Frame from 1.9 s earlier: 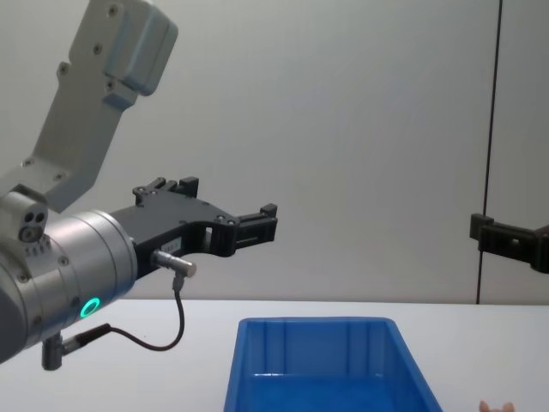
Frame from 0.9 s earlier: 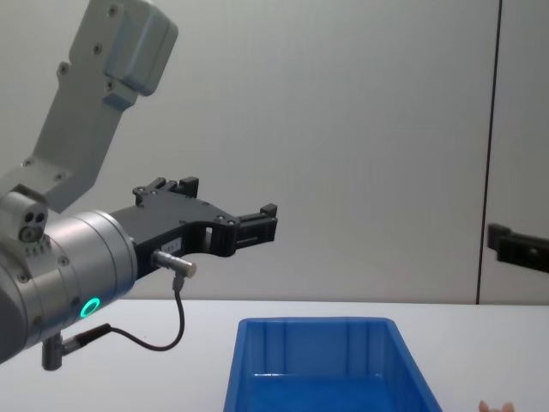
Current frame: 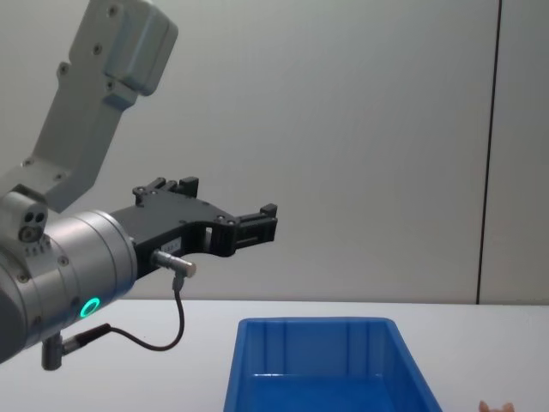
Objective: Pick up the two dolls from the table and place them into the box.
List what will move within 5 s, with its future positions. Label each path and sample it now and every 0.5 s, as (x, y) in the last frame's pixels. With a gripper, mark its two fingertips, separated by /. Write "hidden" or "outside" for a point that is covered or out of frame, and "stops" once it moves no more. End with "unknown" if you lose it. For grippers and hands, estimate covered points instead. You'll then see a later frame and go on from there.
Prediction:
brown toy lion: hidden hidden hidden hidden hidden (534, 282) (468, 270) (386, 340) (311, 395) stops
robot's right gripper: outside outside outside outside outside (533, 313)/outside (452, 280)/(474, 271) (367, 329)/(392, 313) (333, 349)/(386, 315) (387, 324)/(448, 295) (449, 370)/(512, 342)

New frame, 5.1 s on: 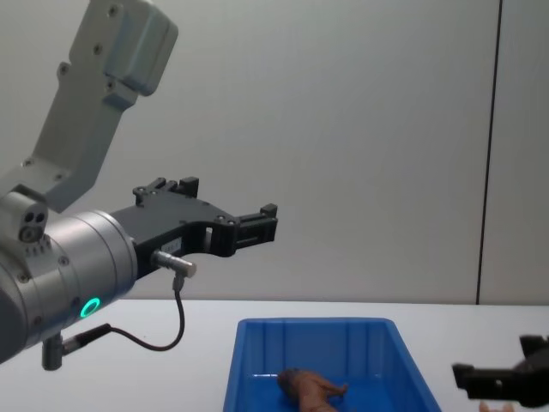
brown toy lion: (311, 395) (311, 395) (311, 395) (311, 395) (311, 395) (311, 394) (309, 393) (306, 392) (300, 393) (294, 393) (291, 394)
pink toy pig: (497, 409) (497, 409) (488, 408) (479, 408) (485, 384) (473, 368) (419, 387) (373, 403) (357, 406) (341, 409) (331, 410)
robot's left gripper: (191, 185)/(264, 210) (191, 185)/(264, 210) (191, 185)/(264, 210) (191, 185)/(264, 210) (191, 185)/(264, 210) (191, 185)/(264, 210) (191, 185)/(264, 210) (191, 185)/(264, 210) (191, 185)/(264, 210) (191, 185)/(264, 211) (158, 188)/(233, 215)
robot's right gripper: (456, 379)/(519, 350) outside/(545, 410) outside outside outside (464, 349)/(489, 340) (398, 306)/(421, 296) (354, 324)/(395, 305) (366, 301)/(426, 280) (424, 291)/(482, 266) (444, 289)/(502, 263)

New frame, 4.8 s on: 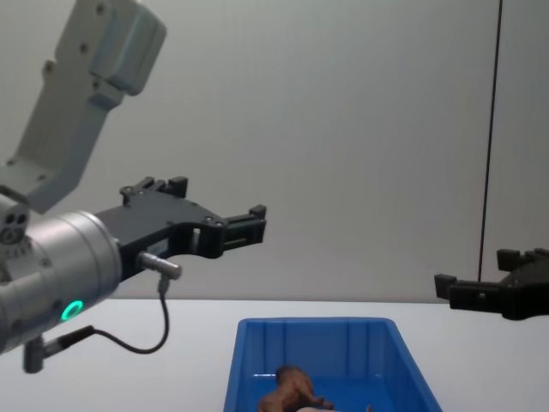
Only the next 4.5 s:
round blue toy: hidden hidden hidden hidden hidden hidden hidden (208, 318) (258, 360) (279, 381)
robot's left gripper: (179, 185)/(253, 211) (127, 212)/(204, 237) (115, 286)/(188, 310) (124, 355)/(191, 382) (127, 397)/outside outside outside (177, 346)/(190, 353) (261, 240)/(280, 250) (305, 201)/(357, 223)
robot's right gripper: (439, 290)/(497, 264) (449, 289)/(506, 262) stops

